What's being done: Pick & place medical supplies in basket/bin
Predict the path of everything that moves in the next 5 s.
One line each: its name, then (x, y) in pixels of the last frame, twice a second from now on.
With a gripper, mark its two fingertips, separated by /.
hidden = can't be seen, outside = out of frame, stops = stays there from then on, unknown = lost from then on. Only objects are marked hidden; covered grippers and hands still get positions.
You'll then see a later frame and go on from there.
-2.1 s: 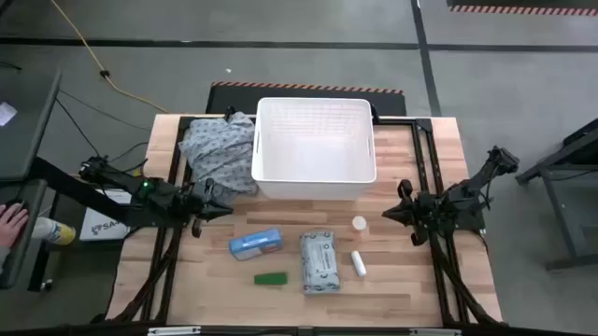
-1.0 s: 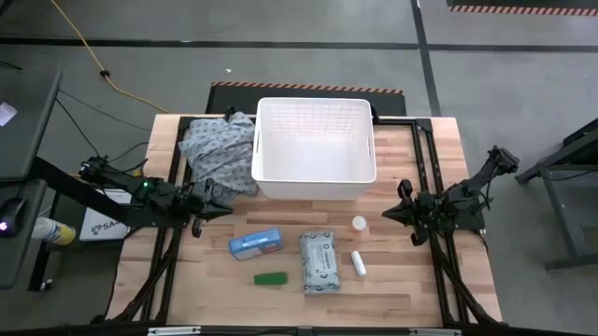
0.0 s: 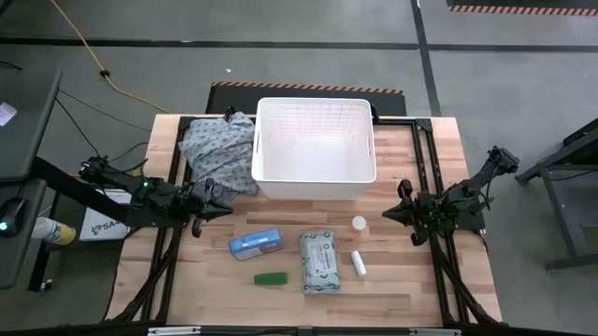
robot's left gripper: (232, 210)/(232, 214) (233, 207)/(232, 210) (232, 201)/(231, 204) (216, 197)/(213, 200) (199, 183)/(197, 187) (210, 187)/(208, 191) (220, 192)/(217, 196) (223, 201)/(220, 205) (227, 201)/(225, 205) (231, 205)/(230, 210) (232, 208)/(231, 212)
robot's right gripper: (382, 214)/(382, 214) (382, 214)/(382, 214) (382, 214)/(382, 214) (382, 212)/(382, 212) (382, 212)/(382, 212) (411, 184)/(411, 184) (444, 163)/(444, 163) (468, 162)/(468, 162) (445, 146)/(445, 146) (448, 128)/(448, 128) (450, 126)/(450, 126)

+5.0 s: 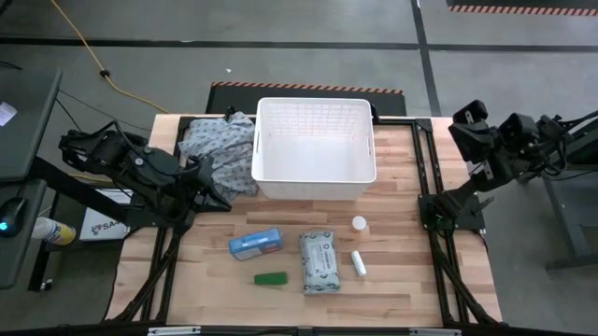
robot's left gripper: (232, 208)/(231, 212) (233, 206)/(232, 211) (232, 208)/(232, 212) (241, 222)/(242, 226) (245, 228)/(246, 232) (247, 236)/(248, 240) (244, 231)/(247, 236) (243, 225)/(253, 242) (243, 231)/(254, 255) (247, 229)/(256, 254) (242, 228)/(251, 252)
robot's right gripper: (450, 126)/(450, 126) (450, 127)/(450, 127) (449, 127)/(449, 127) (446, 128)/(446, 128) (443, 130)/(443, 130) (440, 134)/(440, 134) (438, 136)/(438, 136) (437, 137)/(437, 137) (436, 139)/(436, 139) (436, 140)/(436, 140) (438, 143)/(438, 143)

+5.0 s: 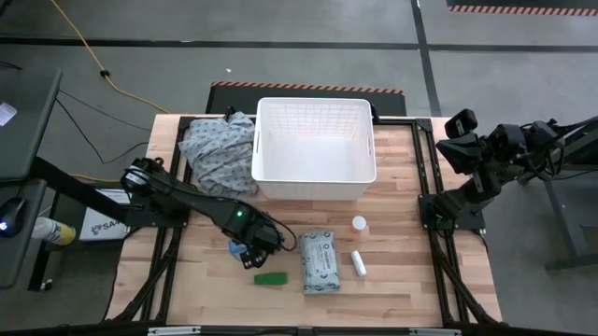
blue plastic first-aid box: (256, 244) (256, 244) (259, 239) (265, 232) (271, 224) (283, 179) (294, 116) (300, 94) (304, 103) (298, 113) (292, 128)
robot's left gripper: (242, 228)/(251, 252) (241, 236)/(250, 257) (247, 241)/(252, 252) (247, 240)/(253, 251) (258, 226)/(265, 238) (268, 184)/(277, 194) (282, 121)/(292, 128) (288, 103)/(299, 108) (295, 110)/(306, 113) (289, 117)/(301, 118) (282, 131)/(294, 131)
robot's right gripper: (438, 143)/(438, 143) (438, 143)/(438, 143) (438, 143)/(438, 143) (438, 143)/(438, 143) (438, 143)/(438, 143) (438, 141)/(438, 141) (433, 131)/(433, 131) (430, 122)/(430, 122) (431, 110)/(431, 110) (436, 107)/(436, 107) (436, 107)/(436, 107)

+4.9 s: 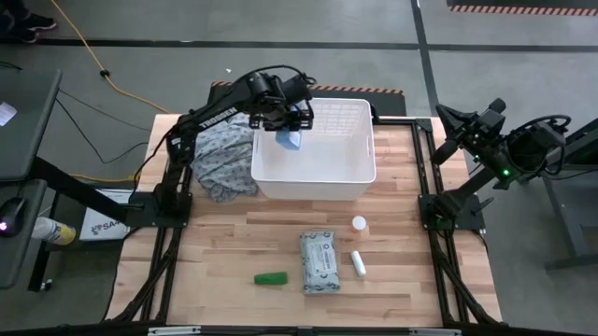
blue plastic first-aid box: (292, 126) (292, 136) (292, 151) (293, 155) stops
robot's left gripper: (282, 129)/(294, 129) (281, 139)/(294, 140) (283, 152)/(295, 154) (285, 155)/(297, 158) (288, 154)/(300, 156) (289, 156)/(301, 158) (285, 154)/(297, 157) (285, 154)/(297, 157) (285, 154)/(297, 156) (287, 153)/(303, 156) (284, 152)/(305, 157)

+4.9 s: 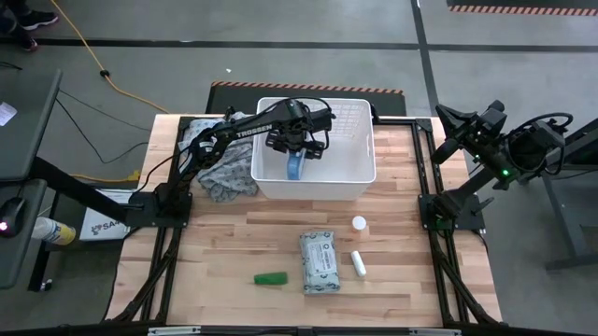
robot's left gripper: (285, 152)/(305, 157) (285, 151)/(306, 156) (283, 143)/(305, 147) (301, 132)/(321, 138) (316, 165)/(333, 177) (312, 211)/(328, 229) (272, 237)/(292, 256) (253, 258)/(264, 284) (258, 262)/(262, 290) (269, 273)/(271, 301) (269, 267)/(273, 293)
robot's right gripper: (436, 107)/(436, 107) (436, 107)/(436, 107) (436, 107)/(436, 107) (436, 107)/(436, 107) (437, 107)/(437, 107) (436, 108)/(436, 108) (422, 118)/(422, 118) (419, 121)/(419, 121) stops

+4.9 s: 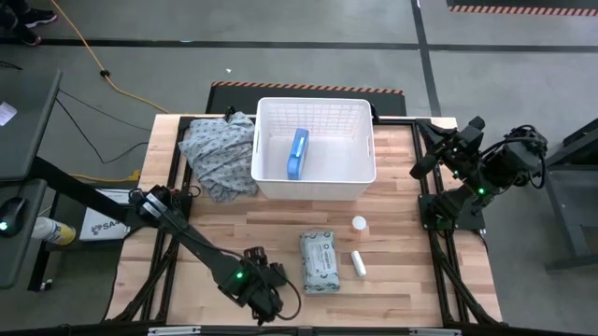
robot's left gripper: (266, 268)/(271, 294) (273, 262)/(279, 286) (271, 264)/(275, 287) (272, 265)/(276, 288) (272, 265)/(276, 288) (272, 265)/(276, 288) (272, 268)/(276, 285) (273, 273)/(275, 280) (283, 264)/(285, 270) (298, 265)/(301, 271) (308, 236)/(312, 241)

